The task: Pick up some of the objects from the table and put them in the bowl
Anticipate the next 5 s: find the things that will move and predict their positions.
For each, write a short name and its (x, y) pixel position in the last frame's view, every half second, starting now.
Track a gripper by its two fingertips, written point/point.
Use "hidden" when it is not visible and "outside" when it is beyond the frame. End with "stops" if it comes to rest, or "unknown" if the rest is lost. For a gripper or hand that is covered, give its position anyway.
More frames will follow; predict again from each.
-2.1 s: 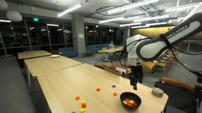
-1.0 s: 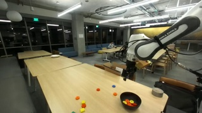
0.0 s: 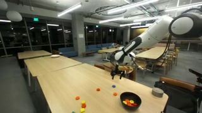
blue ring: (114, 86) (114, 86) (114, 86) (114, 86) (114, 86) (114, 86) (114, 86) (114, 86) (115, 83) (120, 85) (129, 92)
gripper: (120, 79)/(113, 79) (121, 81)/(114, 81) (119, 83)/(112, 84) (118, 85)/(111, 85) (118, 86)/(111, 87) (118, 86)/(111, 86) (117, 86)/(111, 86) (116, 86)/(113, 86) (117, 83)/(114, 84) (122, 84)/(119, 85) (131, 91)/(128, 92)

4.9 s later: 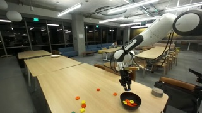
blue ring: (128, 90) (133, 106) (132, 105) (132, 105) (132, 105) (132, 105) (131, 105) (129, 104) stops
gripper: (129, 90)/(127, 91) (135, 93)/(131, 95) (130, 89)/(124, 91) (126, 91)/(118, 93) (125, 87)/(116, 89) (125, 90)/(116, 91) (123, 92)/(114, 93) (123, 90)/(114, 90) (120, 88)/(111, 89) (119, 90)/(111, 92) (121, 90)/(114, 92)

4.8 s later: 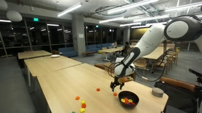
orange ring: (115, 94) (115, 94) (115, 94) (115, 94) (115, 94) (115, 94) (115, 93) (115, 92) (115, 91) (116, 87) (121, 88)
gripper: (120, 89)/(113, 91) (121, 91)/(114, 93) (120, 92)/(113, 94) (120, 92)/(113, 94) (120, 92)/(113, 95) (119, 92)/(113, 94) (117, 93)/(114, 94) (117, 93)/(114, 94) (117, 91)/(113, 92) (118, 87)/(115, 88) (122, 87)/(119, 88)

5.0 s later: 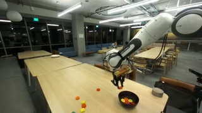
orange ring: (121, 88) (128, 93) (131, 98) (133, 102) stops
gripper: (122, 87)/(119, 88) (129, 92)/(126, 94) (130, 90)/(123, 94) (119, 83)/(111, 85) (111, 82)/(103, 84) (107, 86)/(100, 88) (105, 87)/(98, 89) (104, 87)/(97, 90) stops

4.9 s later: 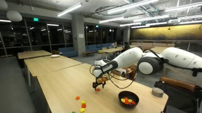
red-orange ring: (98, 90) (98, 90) (99, 89) (100, 87) (103, 82) (109, 84) (119, 92) (125, 95) (128, 95) (129, 97) (129, 102)
gripper: (103, 88)/(96, 90) (102, 89)/(96, 91) (100, 89)/(97, 90) (102, 86)/(99, 88) (104, 80)/(101, 81) (110, 83)/(107, 84) (121, 92)/(117, 92) (134, 100)/(129, 100) (135, 99)/(130, 99) (132, 95)/(126, 95) (135, 95)/(125, 94)

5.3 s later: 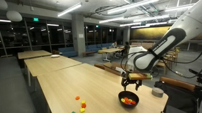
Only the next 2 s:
gripper: (136, 90)/(125, 90) (143, 79)/(134, 82) (161, 67)/(156, 71) (176, 61)/(172, 65) (179, 63)/(175, 66)

